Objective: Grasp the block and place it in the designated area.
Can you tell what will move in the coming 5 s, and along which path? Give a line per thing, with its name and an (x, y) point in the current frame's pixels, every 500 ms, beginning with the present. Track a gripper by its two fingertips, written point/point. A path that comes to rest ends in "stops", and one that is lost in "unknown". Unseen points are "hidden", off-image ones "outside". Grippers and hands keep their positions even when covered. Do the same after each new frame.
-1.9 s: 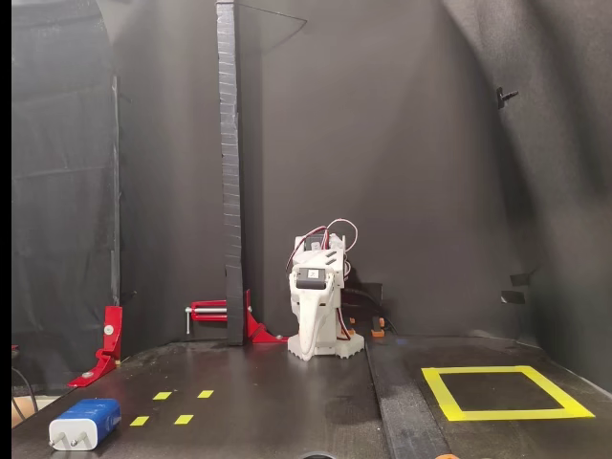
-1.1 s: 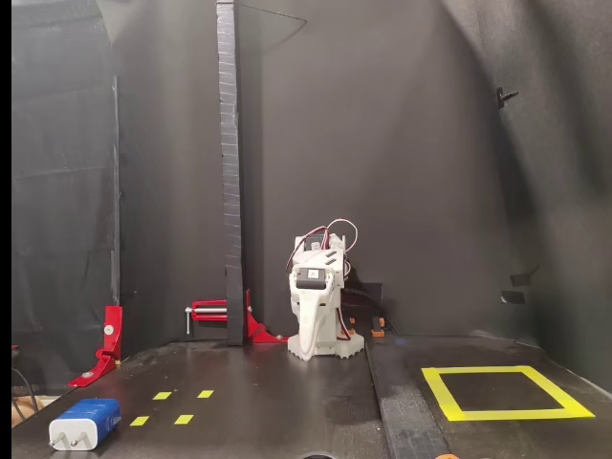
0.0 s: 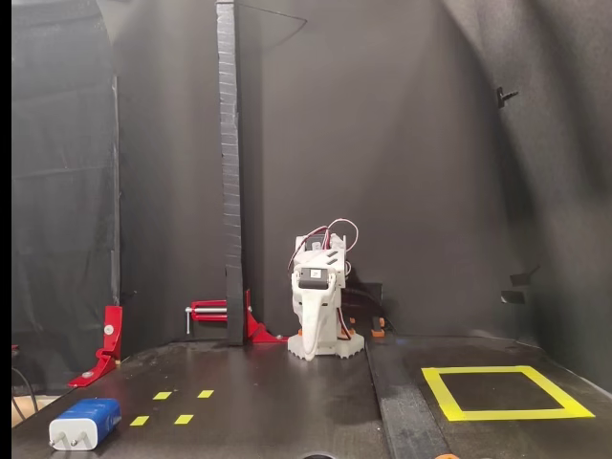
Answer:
gripper: (312, 363)/(312, 363) (311, 363)/(311, 363) (308, 345)/(308, 345) (303, 276)/(303, 276) (297, 258)/(297, 258) (225, 267)/(225, 267) (180, 270)/(180, 270) (178, 275)/(178, 275) (141, 250)/(141, 250) (75, 277)/(75, 277) (66, 333)/(66, 333)

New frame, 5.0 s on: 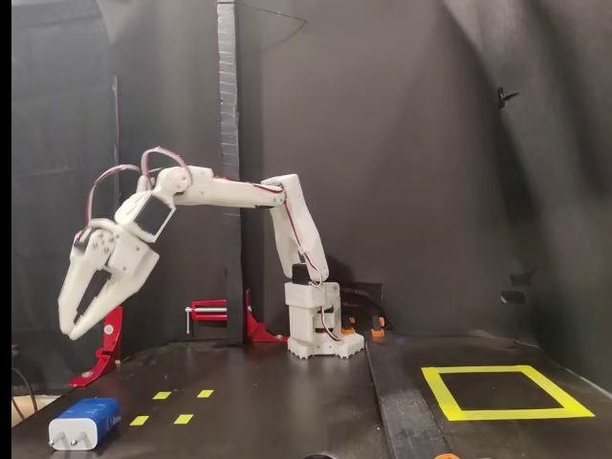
gripper: (68, 336)/(68, 336) (81, 349)/(81, 349) (71, 343)/(71, 343) (72, 344)/(72, 344) (74, 344)/(74, 344) (84, 345)/(84, 345) (79, 342)/(137, 361) (70, 334)/(141, 362) (63, 378)/(134, 404) (57, 419)/(128, 445) (56, 431)/(127, 457)

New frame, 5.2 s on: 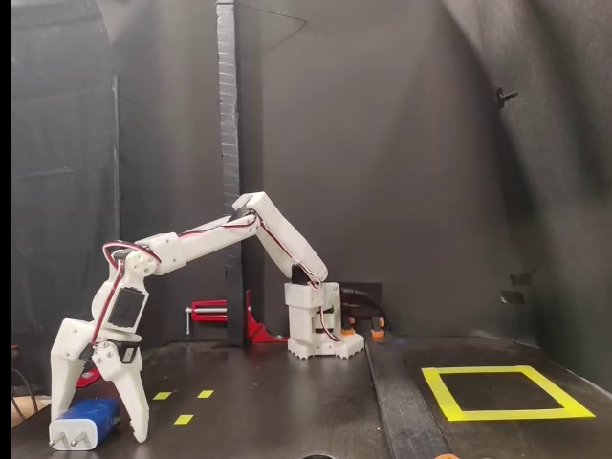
blue and white charger: (85, 424) (86, 424) (88, 422) (91, 420) (93, 419) (111, 379) (128, 339) (170, 317) (224, 309) (239, 327) (258, 331)
gripper: (56, 433)/(128, 457) (61, 434)/(131, 457) (59, 447)/outside (61, 450)/outside (69, 434)/(108, 447) (85, 392)/(123, 403) (103, 348)/(139, 358) (154, 314)/(192, 320) (205, 319)/(243, 323) (220, 340)/(258, 344) (237, 343)/(277, 345)

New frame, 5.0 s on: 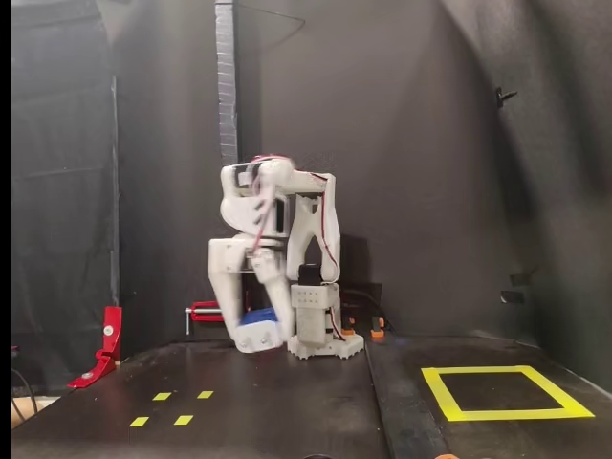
blue and white charger: (258, 331) (337, 328) (405, 326) (433, 328) (460, 331) (470, 344) (475, 360) (481, 376) stops
gripper: (237, 343)/(277, 345) (315, 346)/(358, 345) (398, 339)/(438, 335) (436, 333)/(474, 330) (442, 335)/(480, 332) (457, 368)/(496, 368) (460, 388)/(499, 391) (459, 389)/(502, 393) (457, 382)/(529, 389) (452, 359)/(524, 364) (438, 312)/(511, 309)

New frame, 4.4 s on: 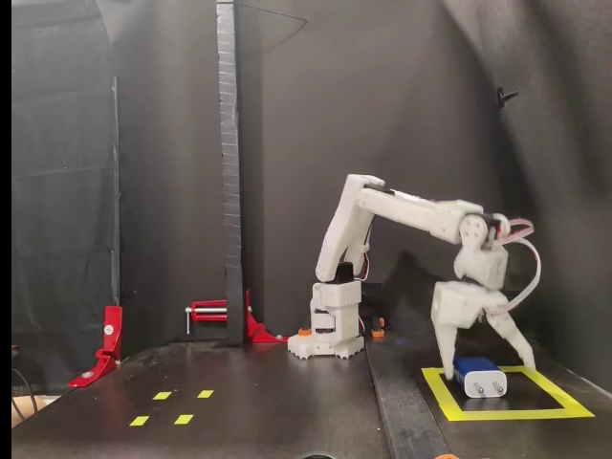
gripper: (454, 372)/(526, 378) (440, 314)/(513, 311) (438, 318)/(488, 316) (443, 317)/(443, 317) (447, 318)/(447, 318) (432, 322)/(432, 322) (356, 331)/(356, 331) (280, 334)/(280, 334) (282, 322)/(282, 322) (291, 295)/(291, 295) (305, 325)/(305, 325)

